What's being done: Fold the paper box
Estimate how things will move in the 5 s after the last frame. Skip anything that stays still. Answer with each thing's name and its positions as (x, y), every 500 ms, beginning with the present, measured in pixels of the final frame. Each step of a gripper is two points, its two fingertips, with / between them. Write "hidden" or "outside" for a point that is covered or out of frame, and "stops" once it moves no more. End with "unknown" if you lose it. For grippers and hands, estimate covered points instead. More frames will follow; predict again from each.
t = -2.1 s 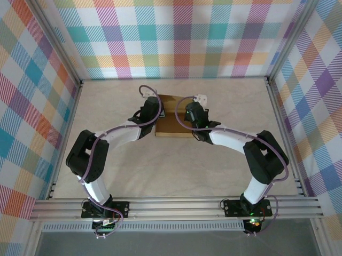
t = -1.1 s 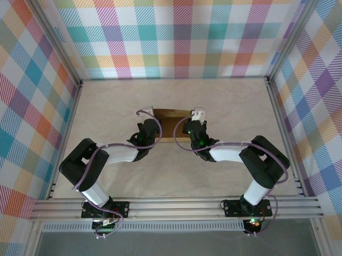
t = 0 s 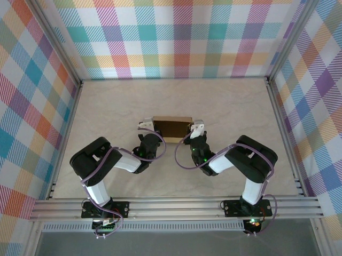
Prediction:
brown cardboard box: (173, 130) (177, 131) (181, 130) (182, 130) stops
robot's left gripper: (153, 124)/(153, 124) (157, 125)/(157, 125) (160, 124)/(160, 124) (161, 123)/(161, 123) (163, 123)/(163, 123) (163, 123)/(163, 123) (160, 131)/(166, 132) (152, 140)/(169, 148) (152, 127)/(170, 131) (156, 127)/(167, 126) (161, 131)/(166, 130)
robot's right gripper: (191, 124)/(191, 124) (180, 130)/(196, 126) (189, 140)/(207, 135) (201, 140)/(221, 136) (205, 118)/(226, 114) (195, 115)/(213, 117) (195, 123)/(211, 128) (194, 125)/(210, 130) (195, 127)/(209, 131) (195, 128)/(209, 132) (196, 132)/(207, 134)

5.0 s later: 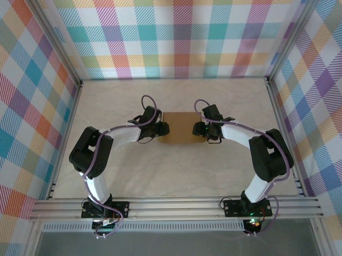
robot's left gripper: (161, 131)/(166, 130) (158, 130)/(165, 128) (154, 128)/(160, 125) (153, 127)/(160, 124) (157, 127)/(163, 124) (157, 128)/(163, 125) (160, 128)/(166, 126) (160, 126)/(163, 125) (158, 126)/(159, 124) (156, 126)/(157, 124) (153, 127)/(157, 123)
robot's right gripper: (196, 132)/(207, 134) (196, 130)/(209, 133) (198, 124)/(211, 130) (197, 125)/(209, 132) (197, 125)/(209, 132) (197, 125)/(209, 132) (197, 124)/(209, 131) (198, 123)/(210, 131) (195, 124)/(205, 133) (191, 123)/(198, 131) (191, 121)/(194, 126)

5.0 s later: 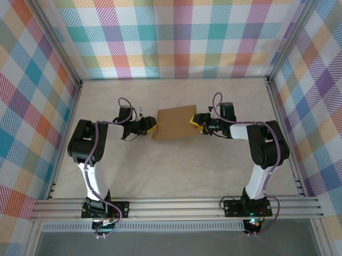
brown cardboard box: (178, 123) (180, 117) (181, 115) (180, 115) (180, 115) (180, 116) (181, 122) (181, 129) (179, 137) (179, 140) (179, 142)
robot's left gripper: (154, 127)/(157, 124) (143, 123)/(156, 120) (158, 125)/(169, 139) (158, 119)/(164, 128) (159, 121)/(163, 127) (159, 123)/(162, 128) (160, 129)/(163, 134) (160, 130)/(162, 136) (156, 138)/(158, 144) stops
robot's right gripper: (191, 121)/(194, 126) (194, 116)/(196, 121) (196, 115)/(198, 120) (196, 116)/(197, 121) (196, 115)/(197, 121) (196, 115)/(197, 122) (201, 109)/(203, 121) (212, 105)/(220, 112) (209, 114)/(219, 110) (205, 130)/(208, 123) (203, 135)/(204, 130)

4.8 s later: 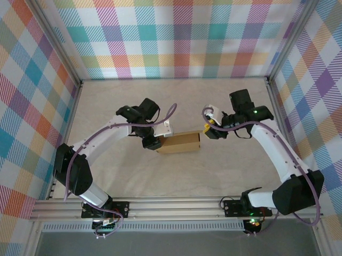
brown cardboard box: (178, 142) (179, 142) (179, 142) (179, 142) (180, 142) (181, 141) (181, 141) (183, 141) (187, 142) stops
robot's left gripper: (157, 141)/(158, 146) (158, 140)/(159, 145) (158, 140)/(159, 145) (158, 140)/(160, 145) (159, 140)/(160, 145) (159, 139)/(161, 145) (162, 140)/(163, 145) (166, 140)/(167, 145) (170, 140)/(172, 145) (171, 139)/(172, 145) (171, 137)/(174, 149)
robot's right gripper: (204, 133)/(205, 127) (204, 134)/(204, 131) (204, 134)/(205, 129) (203, 132)/(204, 128) (203, 131)/(203, 130) (203, 130)/(203, 130) (203, 130)/(204, 130) (207, 132)/(207, 132) (211, 132)/(211, 132) stops

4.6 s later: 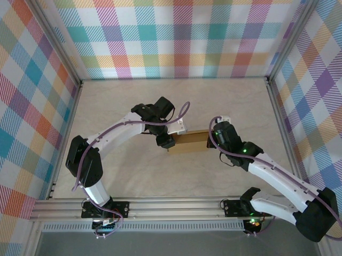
robot's left gripper: (171, 138)/(173, 145) (171, 136)/(175, 150) (162, 122)/(173, 133) (160, 131)/(166, 136) (162, 135)/(164, 136) (164, 135)/(164, 135) (164, 134)/(164, 134) stops

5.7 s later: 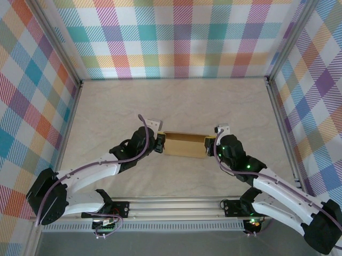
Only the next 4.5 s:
robot's left gripper: (164, 135)/(164, 135) (163, 136)/(163, 136) (163, 137)/(163, 137) (157, 138)/(165, 141) (151, 142)/(164, 147) (149, 145)/(164, 152) (151, 141)/(168, 142) (158, 145)/(167, 144) (161, 142)/(165, 141) (161, 140)/(165, 140)
robot's right gripper: (206, 138)/(209, 138) (202, 135)/(215, 135) (202, 137)/(211, 140) (204, 137)/(213, 140) (203, 136)/(211, 139) (202, 134)/(210, 137) (201, 134)/(210, 137) (200, 135)/(210, 138) (198, 136)/(209, 139) (195, 136)/(204, 138)

